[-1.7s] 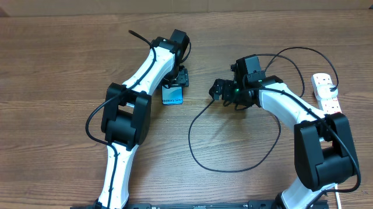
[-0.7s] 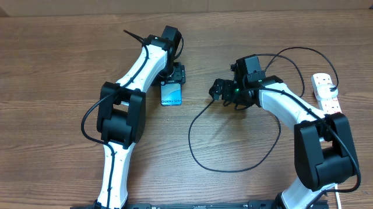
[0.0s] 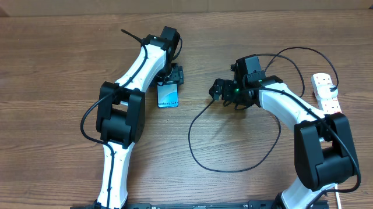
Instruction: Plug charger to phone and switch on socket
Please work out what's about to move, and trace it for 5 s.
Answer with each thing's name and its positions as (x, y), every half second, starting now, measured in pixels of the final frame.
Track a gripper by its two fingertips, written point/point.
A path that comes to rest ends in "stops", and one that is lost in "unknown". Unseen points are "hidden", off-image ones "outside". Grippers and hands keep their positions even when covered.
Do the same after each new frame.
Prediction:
Galaxy smartphone with blue screen: (167, 87) (167, 87) (167, 87) (166, 88) (163, 80) (168, 78) (173, 81) (178, 84) (182, 83) stops
robot's left gripper: (156, 85)/(177, 83) (154, 84)/(179, 82) (156, 85)/(177, 83) (158, 86)/(174, 84) (154, 80)/(170, 78) (160, 76)/(176, 73) (166, 80)/(182, 76) (172, 83)/(189, 80) (175, 80)/(192, 77) stops
robot's right gripper: (211, 93)/(234, 97) (211, 93)/(234, 97) (211, 93)/(234, 97) (211, 93)/(234, 97) (209, 94)/(232, 98) (190, 92)/(205, 95) (182, 90)/(197, 94) (180, 85)/(194, 91) (173, 92)/(184, 96) (173, 90)/(181, 92) (179, 87)/(181, 88)

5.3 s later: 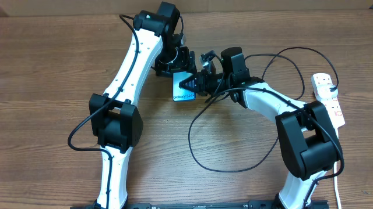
Galaxy smartphone with blue screen: (184, 78) (186, 69) (189, 60) (187, 53) (184, 49) (184, 49) (181, 51) (173, 55) (165, 58) (162, 61) (165, 62)
robot's left gripper: (174, 76)/(195, 73) (175, 72)/(197, 65) (188, 48)/(195, 42) (196, 41)/(198, 38) (196, 40)/(197, 38) (196, 40)/(196, 39) (195, 41)/(195, 40) (197, 42)/(197, 42) (191, 47)/(191, 47) (162, 62)/(162, 62) (162, 72)/(162, 72)
robot's right gripper: (181, 85)/(181, 85) (184, 77)/(184, 77) (186, 69)/(186, 69) (183, 61)/(183, 61) (181, 59)/(181, 59) (181, 59)/(181, 59) (181, 59)/(181, 59) (181, 56)/(181, 56) (186, 55)/(188, 63) (188, 87)/(198, 96) (205, 98)/(210, 100)

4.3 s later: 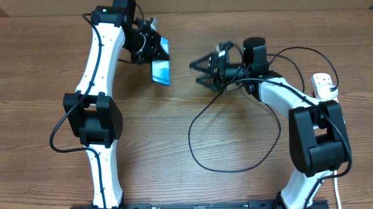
Galaxy smartphone with blue screen: (160, 61) (164, 61) (168, 62) (171, 61) (171, 60) (172, 60) (172, 59) (159, 52) (144, 47) (135, 45) (131, 45)
robot's left gripper: (167, 59)/(167, 59) (162, 68)/(162, 68) (172, 63)/(172, 62) (179, 59)/(179, 59) (179, 59)/(179, 59) (179, 59)/(179, 59) (180, 58)/(180, 58) (162, 45)/(162, 45) (150, 42)/(150, 42) (141, 40)/(141, 40) (138, 40)/(138, 40)
robot's right gripper: (191, 69)/(196, 80) (196, 98)/(204, 101) (214, 88)/(222, 91) (224, 91)/(229, 93) (228, 93)/(232, 95) (227, 94)/(230, 97) (226, 95)/(229, 97) (215, 89)/(222, 93) (208, 94)/(219, 99) (178, 110)/(186, 111) (176, 102)/(191, 101)

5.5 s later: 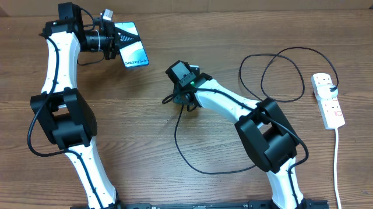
Galaxy smartphone with blue screen: (131, 45) (131, 45) (131, 45) (137, 42) (142, 39) (148, 36) (154, 35) (158, 31) stops
black charger cable: (256, 107) (257, 107) (257, 107) (256, 106) (255, 104) (254, 102) (253, 101) (252, 100) stops
robot's left gripper: (138, 40)/(138, 40) (138, 40)/(139, 40) (138, 40)/(138, 40) (140, 33)/(140, 33) (152, 29)/(152, 29) (159, 29)/(159, 29) (164, 30)/(164, 29) (170, 25)/(170, 25) (168, 25)/(168, 24) stops
robot's right gripper: (181, 96)/(191, 96) (184, 93)/(191, 94) (187, 94)/(187, 94) (179, 85)/(179, 85) (171, 84)/(171, 84) (167, 73)/(167, 73) (165, 69)/(165, 69) (164, 65)/(164, 65) (164, 62)/(164, 62) stops

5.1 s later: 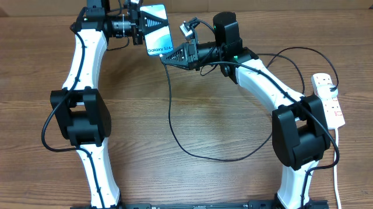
Galaxy smartphone with blue screen: (156, 30) (156, 30) (153, 28) (153, 28) (153, 28) (153, 30) (154, 35) stops
black charger cable: (251, 98) (251, 98) (251, 98) (251, 98) (252, 98) (255, 101) (262, 108) (265, 107) stops
robot's left gripper: (167, 24)/(167, 24) (167, 24)/(167, 24) (164, 23)/(164, 23) (163, 23)/(163, 23) (162, 22)/(162, 22) (162, 23)/(162, 23) (161, 29)/(161, 29) stops
robot's right gripper: (164, 61)/(164, 61) (164, 60)/(164, 60) (162, 56)/(162, 56) (162, 56)/(162, 56) (163, 53)/(163, 53) (168, 67)/(168, 67) (211, 87)/(211, 87) (234, 86)/(234, 86) (234, 83)/(234, 83) (231, 86)/(235, 86) (228, 90)/(239, 91)

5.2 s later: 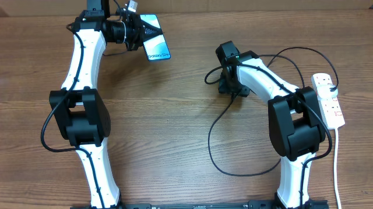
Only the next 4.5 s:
Galaxy smartphone with blue screen: (154, 37) (154, 37) (154, 36) (154, 30) (159, 21) (167, 17) (168, 17) stops
black charger cable: (266, 107) (265, 107) (264, 106) (260, 104) (256, 100) (254, 98) stops
robot's left gripper: (160, 33)/(160, 33) (160, 33)/(160, 33) (160, 33)/(160, 33) (163, 19)/(163, 19) (167, 10)/(167, 10) (179, 8)/(179, 8) (179, 8)/(179, 8) (179, 8)/(179, 8) (181, 9)/(181, 9) (182, 10)/(182, 10)
robot's right gripper: (227, 91)/(240, 93) (230, 93)/(232, 94) (228, 92)/(228, 92) (195, 76)/(195, 76) (179, 65)/(179, 65) (176, 59)/(176, 59) (175, 55)/(175, 55) (175, 54)/(175, 54) stops

